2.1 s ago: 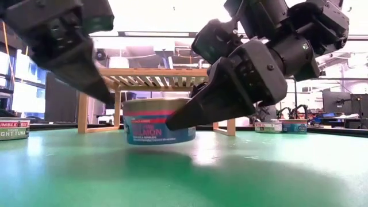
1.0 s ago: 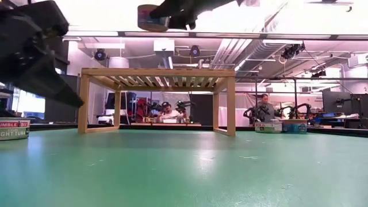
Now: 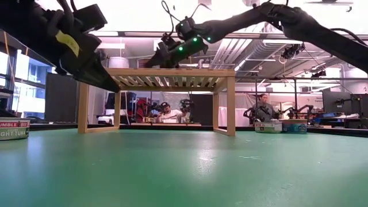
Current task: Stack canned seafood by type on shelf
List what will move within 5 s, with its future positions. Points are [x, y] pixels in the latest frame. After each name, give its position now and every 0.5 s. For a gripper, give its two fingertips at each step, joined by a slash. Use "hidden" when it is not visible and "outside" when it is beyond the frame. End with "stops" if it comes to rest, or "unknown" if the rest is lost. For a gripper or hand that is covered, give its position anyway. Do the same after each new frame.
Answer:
green Bumble Bee tuna can: [7, 129] [7, 129] [7, 129] [7, 129] [7, 129] [7, 129] [7, 129] [8, 129] [10, 129] [13, 129] [75, 131]
robot's left gripper: [119, 90]/[119, 90] [119, 90]/[119, 90] [119, 91]/[119, 91] [120, 90]/[120, 90] [121, 89]/[121, 89] [118, 85]/[118, 85] [115, 77]/[115, 77] [114, 73]/[114, 73] outside outside [72, 121]/[72, 121]
robot's right gripper: [146, 64]/[154, 70] [146, 65]/[154, 72] [150, 61]/[158, 68] [156, 67]/[164, 72] [175, 56]/[182, 62] [186, 38]/[189, 46] [211, 19]/[211, 33] outside/[205, 8] outside/[160, 30] [152, 4]/[157, 33] [202, 59]/[197, 71]

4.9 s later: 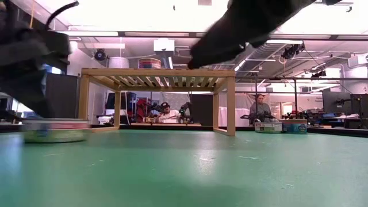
green Bumble Bee tuna can: [56, 131] [152, 133] [153, 133] [163, 133] [169, 133] [164, 133] [165, 133] [164, 133] [155, 125] [150, 119] [161, 129]
robot's left gripper: [50, 122]/[50, 122] [125, 84]/[125, 84] [111, 124]/[109, 122] [138, 138]/[135, 145] [148, 133]/[147, 137] [152, 132]/[152, 136] [148, 134]/[147, 137] [132, 142]/[127, 146] [139, 141]/[138, 144] [141, 140]/[140, 143] [138, 141]/[135, 144]
robot's right gripper: [190, 51]/[188, 66] [207, 88]/[203, 99] [197, 125]/[195, 127] [186, 116]/[183, 119] [194, 132]/[187, 127] [169, 142]/[169, 136] [175, 141]/[175, 139] [186, 142]/[186, 141] [169, 138]/[171, 136] [158, 110]/[159, 121] [177, 138]/[173, 142]

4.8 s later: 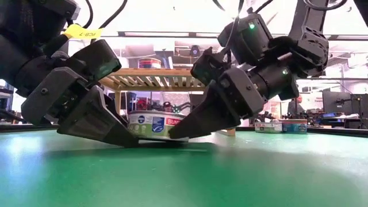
green Bumble Bee tuna can: [159, 126] [164, 134] [162, 134] [161, 133] [168, 133] [169, 133] [167, 133] [167, 133] [162, 133] [155, 133] [152, 133]
robot's left gripper: [141, 140]/[139, 144] [128, 147]/[124, 151] [130, 145]/[128, 148] [141, 141]/[143, 142] [140, 141]/[142, 143] [142, 142]/[144, 142] [151, 139]/[153, 139] [150, 138]/[154, 138] [128, 130]/[129, 130] [132, 130]/[134, 131] [138, 134]/[139, 138]
robot's right gripper: [170, 133]/[167, 139] [185, 145]/[181, 145] [183, 119]/[182, 124] [162, 126]/[166, 128] [182, 104]/[180, 111] [191, 123]/[189, 124] [172, 134]/[173, 131] [176, 135]/[173, 134] [191, 143]/[189, 143] [174, 146]/[172, 140] [158, 133]/[159, 132]

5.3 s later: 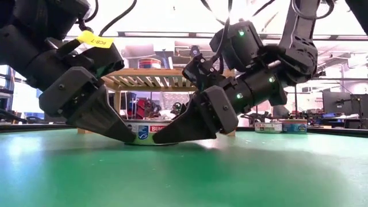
green Bumble Bee tuna can: [151, 132] [148, 131] [159, 133] [177, 133] [194, 133] [190, 133] [181, 133] [176, 133] [174, 133] [175, 133] [185, 132]
robot's left gripper: [138, 135]/[140, 139] [128, 135]/[129, 137] [115, 138]/[113, 142] [118, 135]/[117, 138] [127, 127]/[126, 126] [130, 124]/[129, 123] [140, 129]/[142, 130] [153, 137]/[155, 138] [155, 134]/[158, 135] [155, 134]/[158, 135] [141, 149]/[141, 150]
robot's right gripper: [153, 140]/[155, 137] [154, 142]/[157, 141] [170, 144]/[171, 141] [211, 124]/[207, 124] [217, 141]/[211, 141] [217, 130]/[209, 130] [193, 129]/[188, 128] [184, 130]/[179, 129] [184, 136]/[177, 133] [180, 142]/[175, 138] [197, 143]/[191, 141]

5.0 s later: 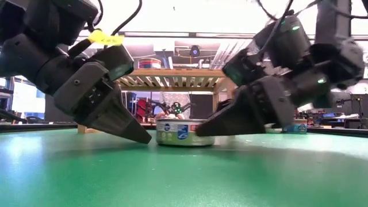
green Bumble Bee tuna can: [185, 132] [207, 134] [195, 135] [188, 136] [186, 135] [184, 135] [174, 134] [169, 133] [164, 133] [161, 133] [161, 133]
robot's left gripper: [139, 149]/[140, 151] [139, 147]/[139, 148] [155, 132]/[157, 129] [156, 133]/[158, 130] [157, 130]/[160, 129] [157, 129]/[161, 128] [129, 131]/[130, 130] [135, 128]/[136, 126] [141, 127]/[142, 126] [145, 131]/[148, 131] [143, 132]/[145, 133]
robot's right gripper: [200, 142]/[193, 141] [230, 133]/[219, 131] [224, 127]/[208, 127] [204, 135]/[189, 133] [198, 133]/[189, 135] [198, 137]/[189, 136] [200, 146]/[196, 143] [184, 131]/[180, 129] [173, 137]/[171, 133] [163, 145]/[164, 140] [164, 143]/[165, 139]

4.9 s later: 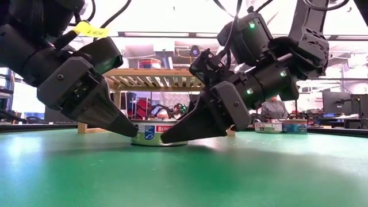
green Bumble Bee tuna can: [159, 133] [167, 133] [160, 133] [160, 132] [160, 132] [157, 133] [156, 133] [156, 132] [157, 132] [158, 132] [168, 120]
robot's left gripper: [144, 131]/[147, 132] [134, 138]/[135, 138] [129, 143]/[130, 143] [129, 143]/[129, 143] [138, 138]/[140, 138] [141, 136]/[143, 137] [143, 134]/[145, 136] [144, 134]/[146, 136] [144, 134]/[146, 136] [137, 138]/[138, 139] [123, 146]/[121, 149]
robot's right gripper: [161, 142]/[162, 139] [179, 144]/[179, 142] [188, 148]/[187, 145] [190, 136]/[185, 137] [170, 128]/[170, 128] [163, 138]/[162, 136] [163, 141]/[158, 138] [160, 140]/[158, 139] [160, 137]/[157, 136] [161, 136]/[157, 136] [177, 126]/[171, 129]

